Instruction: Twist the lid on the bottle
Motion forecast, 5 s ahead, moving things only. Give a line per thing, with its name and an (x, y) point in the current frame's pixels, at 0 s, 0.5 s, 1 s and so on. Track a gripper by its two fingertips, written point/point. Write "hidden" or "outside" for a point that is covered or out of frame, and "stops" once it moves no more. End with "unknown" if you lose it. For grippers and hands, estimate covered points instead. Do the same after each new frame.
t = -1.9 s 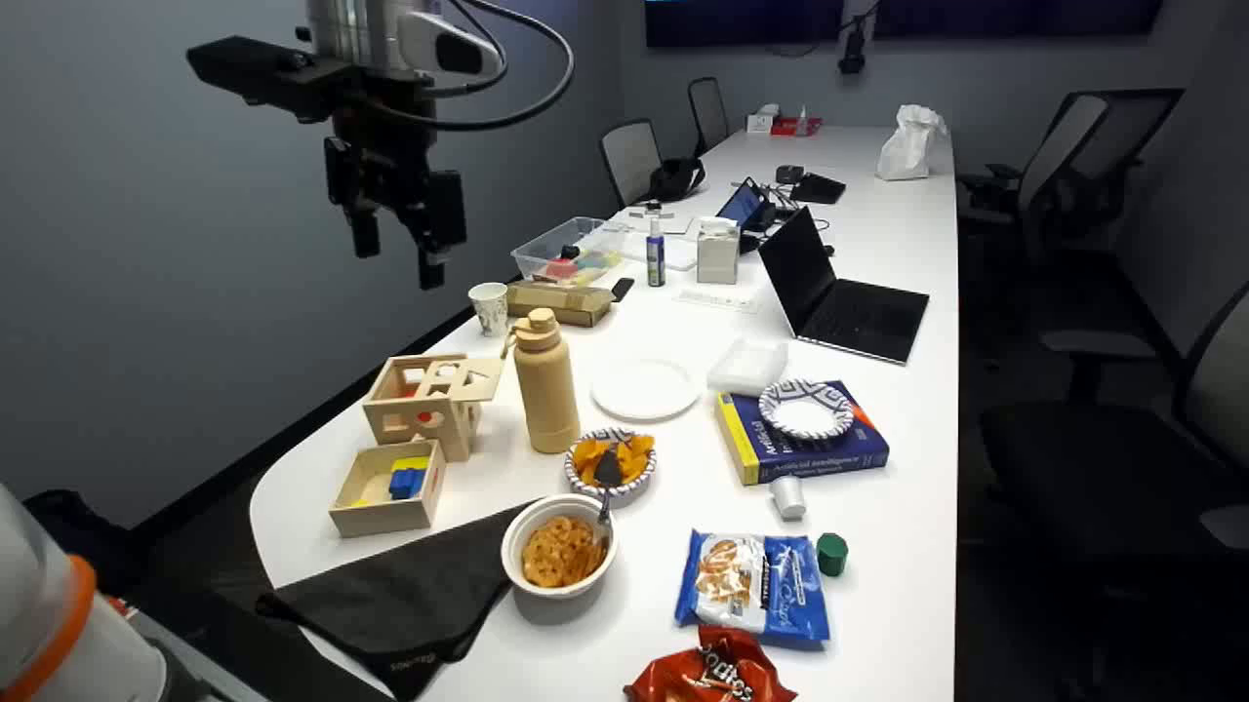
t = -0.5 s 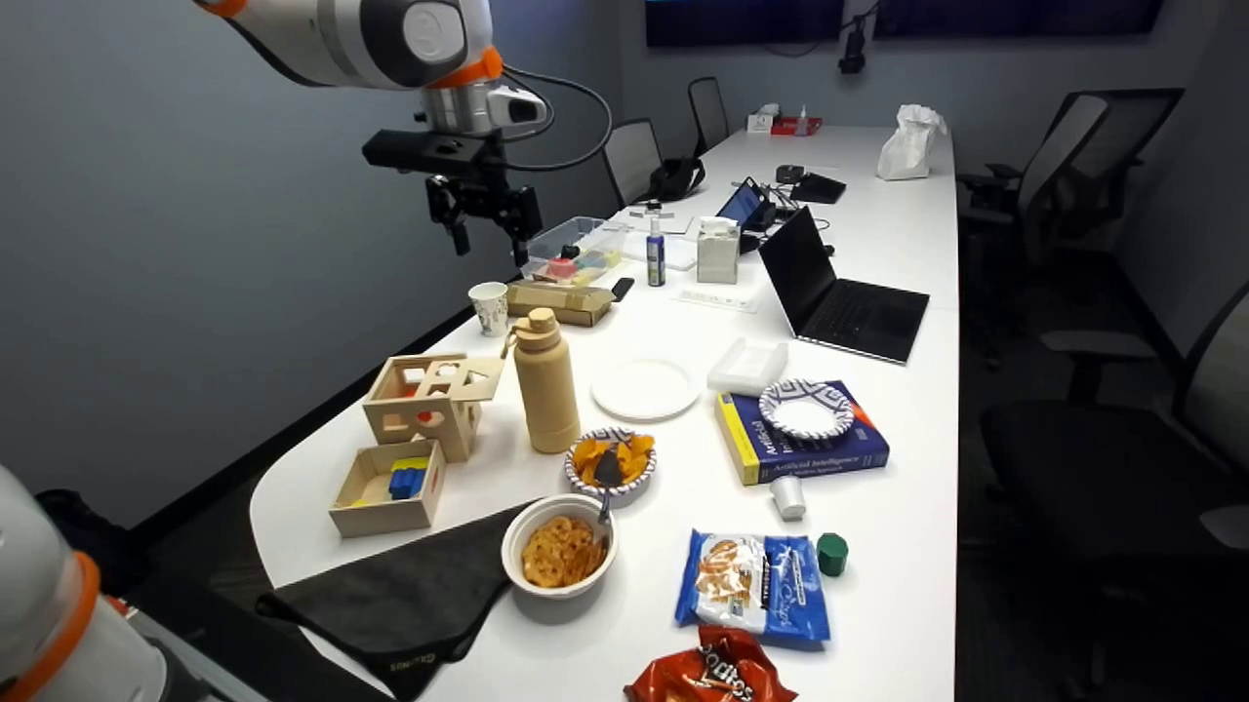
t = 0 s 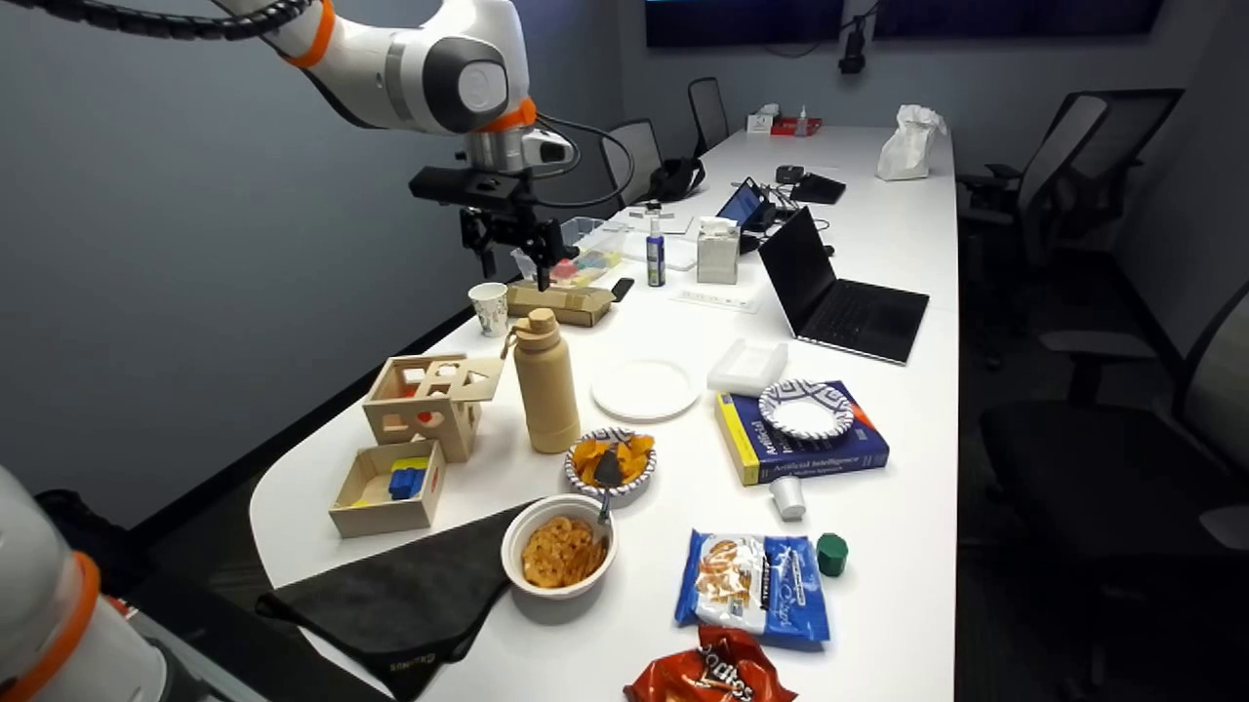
gripper: (544, 288)/(493, 278) (554, 310)/(506, 298) (557, 317)/(511, 304) (554, 317)/(522, 308) (551, 317)/(531, 311) (545, 311)/(544, 311) (556, 315)/(536, 309) (559, 317)/(514, 305) (556, 322)/(509, 311) (551, 327)/(518, 319) (559, 323)/(522, 314)

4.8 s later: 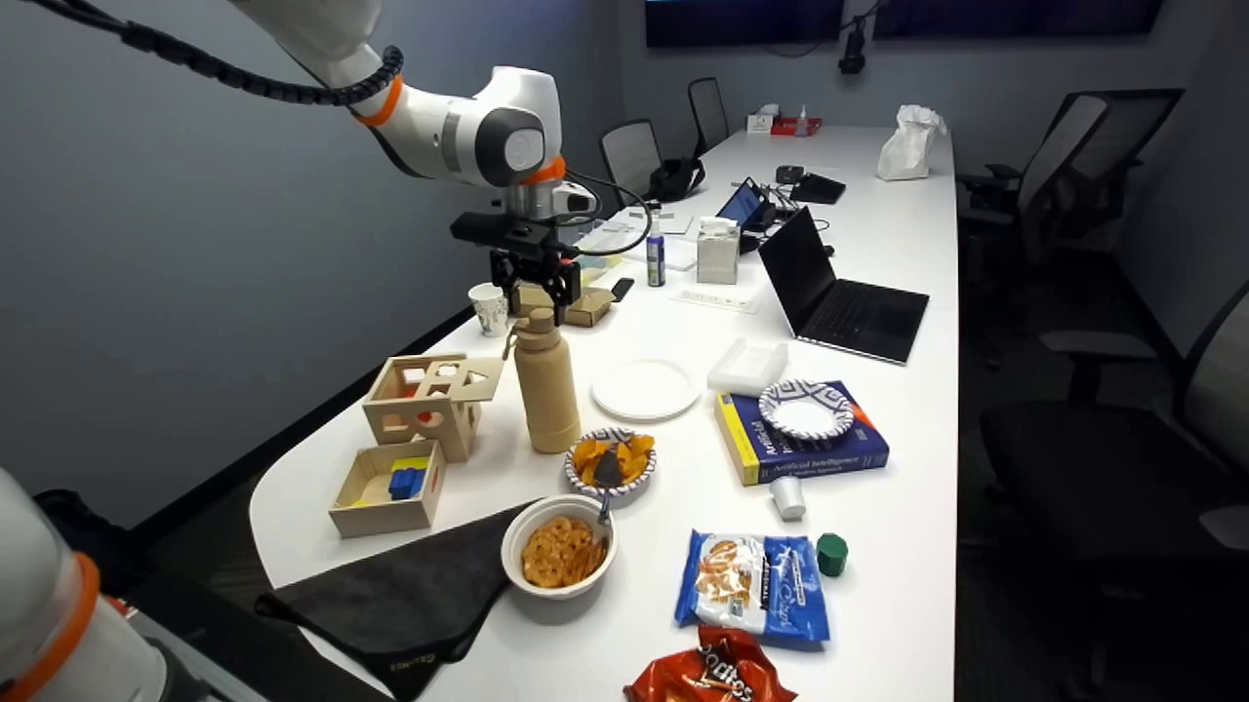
gripper: (559, 323)/(518, 313) (555, 323)/(533, 317) (558, 323)/(535, 318) stops

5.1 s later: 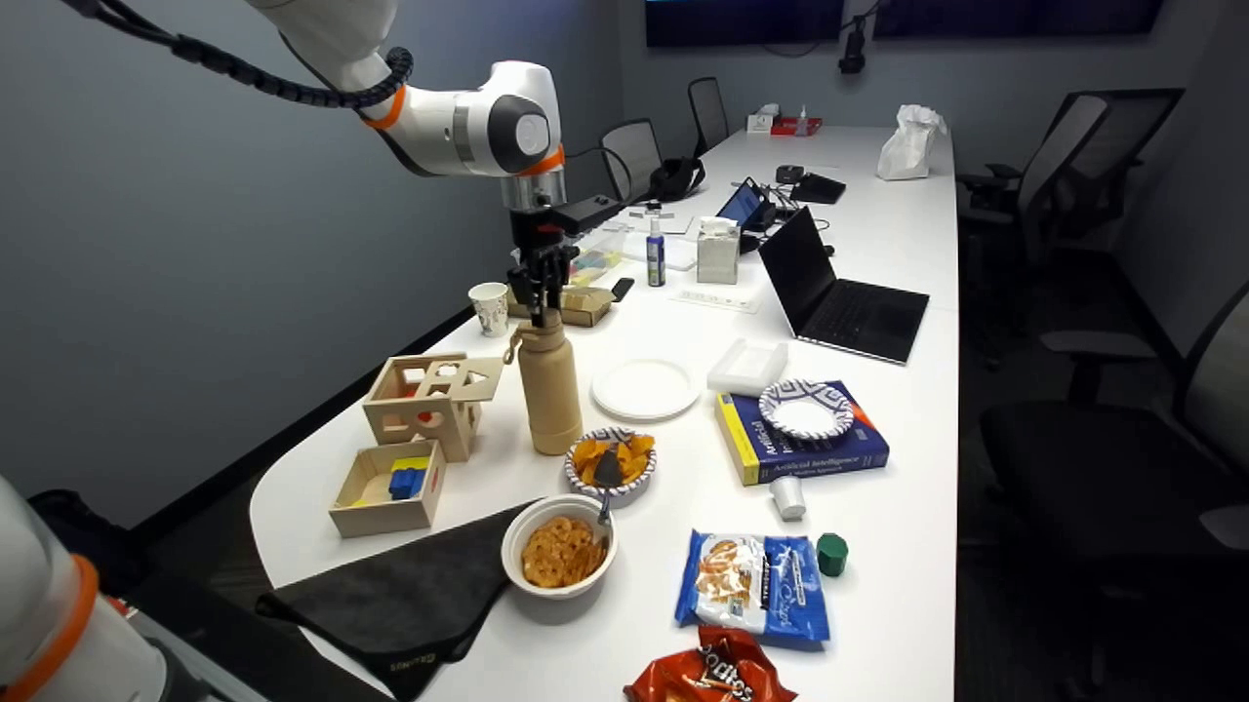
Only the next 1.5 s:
gripper: (555, 316)/(541, 326) (556, 316)/(544, 326) (561, 313)/(545, 327) (567, 286)/(538, 303)

